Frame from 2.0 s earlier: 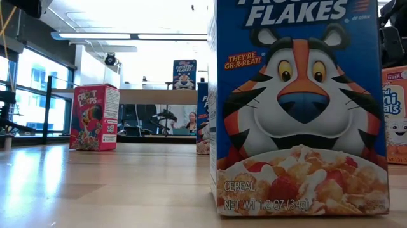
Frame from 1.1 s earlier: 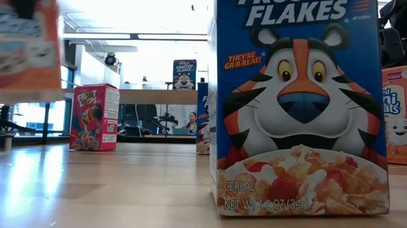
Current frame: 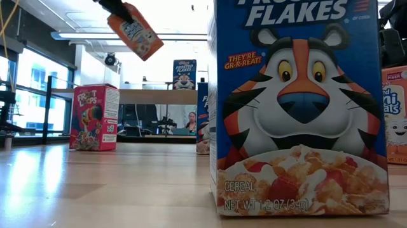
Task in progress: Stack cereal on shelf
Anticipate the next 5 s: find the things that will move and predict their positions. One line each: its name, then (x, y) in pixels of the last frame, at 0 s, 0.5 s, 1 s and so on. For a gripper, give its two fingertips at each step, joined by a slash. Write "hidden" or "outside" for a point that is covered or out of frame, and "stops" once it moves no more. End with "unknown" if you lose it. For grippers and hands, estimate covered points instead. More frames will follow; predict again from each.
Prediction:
orange Mini-Wheats cereal box: (135, 32) (142, 27) (140, 50) (138, 66) (138, 71) (138, 73) (139, 74) stops
robot's left gripper: (133, 23)/(134, 22) (141, 20)/(142, 22) (140, 46)/(139, 48) (141, 60)/(139, 62) (142, 69)/(139, 69) (142, 71)/(139, 72) (142, 71)/(138, 72) (145, 65)/(141, 66) (145, 64)/(142, 66) (146, 58)/(144, 60) (150, 49)/(149, 49)

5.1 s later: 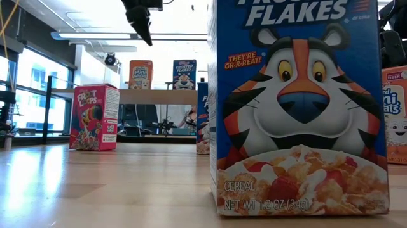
robot's left gripper: (151, 46)/(151, 46) (161, 29)/(160, 24) (168, 13)/(164, 5) (167, 2)/outside (154, 15)/(148, 1) (142, 14)/outside (134, 3)/outside outside outside (133, 0)/outside (133, 0)/outside
robot's right gripper: (317, 79)/(309, 86) (317, 79)/(309, 86) (317, 79)/(309, 86) (317, 80)/(309, 86) (317, 78)/(309, 86) (319, 77)/(309, 87) (320, 78)/(308, 90) (320, 79)/(309, 90) (306, 43)/(304, 66) (311, 4)/(309, 31) outside/(299, 26)

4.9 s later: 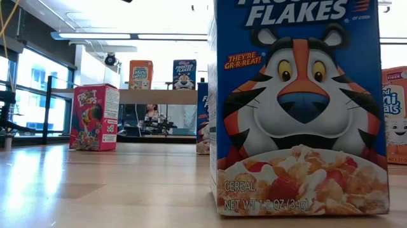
robot's left gripper: (133, 0)/outside outside outside (138, 6)/outside (150, 1)/outside outside outside outside outside outside (160, 6)/outside
robot's right gripper: outside/(302, 31) outside/(307, 21) outside/(348, 22) outside outside outside outside outside outside outside outside

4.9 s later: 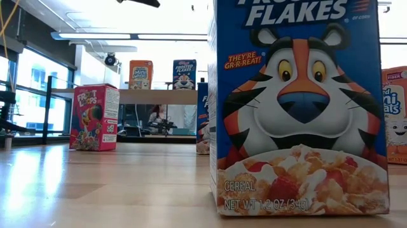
pink Froot Loops cereal box: hidden (406, 44) hidden (237, 35) (212, 28) (198, 23) (193, 20) (192, 19) (189, 18) stops
robot's left gripper: (160, 6)/outside (161, 0)/outside outside outside outside (195, 0)/outside (195, 0)/outside (195, 4)/outside (196, 9)/outside stops
robot's right gripper: outside outside (319, 7)/(318, 20) (253, 19)/(252, 27) (232, 15)/(230, 23) (223, 14)/(222, 20) (220, 11)/(219, 18) (220, 11)/(219, 18) (219, 11)/(219, 18) (214, 5)/(214, 14) (214, 6)/(214, 14)

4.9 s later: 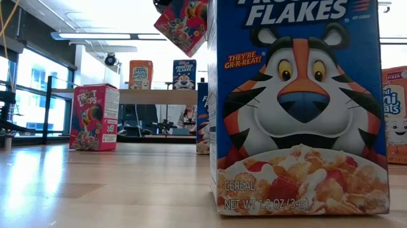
pink Froot Loops cereal box: (186, 17) (186, 17) (186, 17) (186, 17) (185, 15) (171, 11) (151, 6) (130, 2) (116, 4) (109, 21) (102, 33)
robot's left gripper: (198, 10)/outside (197, 9)/outside (197, 9)/outside (197, 9)/outside (196, 9)/outside outside outside outside outside (107, 13)/(110, 9) (99, 27)/(105, 25)
robot's right gripper: (214, 5)/(214, 14) (214, 6)/(214, 14) (213, 6)/(215, 15) (212, 7)/(215, 18) (217, 4)/(219, 21) outside outside outside/(286, 4) (311, 26)/(305, 43) (321, 41)/(314, 57) (324, 50)/(317, 65)

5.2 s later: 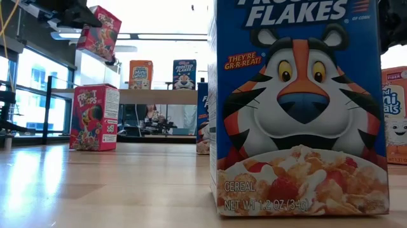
pink Froot Loops cereal box: (99, 34) (101, 41) (102, 48) (102, 55) (102, 62) (102, 69) stops
robot's left gripper: (95, 28)/(102, 25) (95, 32)/(103, 29) (99, 40)/(108, 39) (100, 49)/(109, 48) (96, 61)/(105, 61) (99, 64)/(109, 63) (99, 64)/(109, 64) (96, 68)/(108, 67) (92, 59)/(106, 58) (87, 58)/(101, 56) (80, 60)/(95, 59)
robot's right gripper: (327, 56)/(319, 70) (322, 73)/(316, 85) (323, 82)/(316, 93) stops

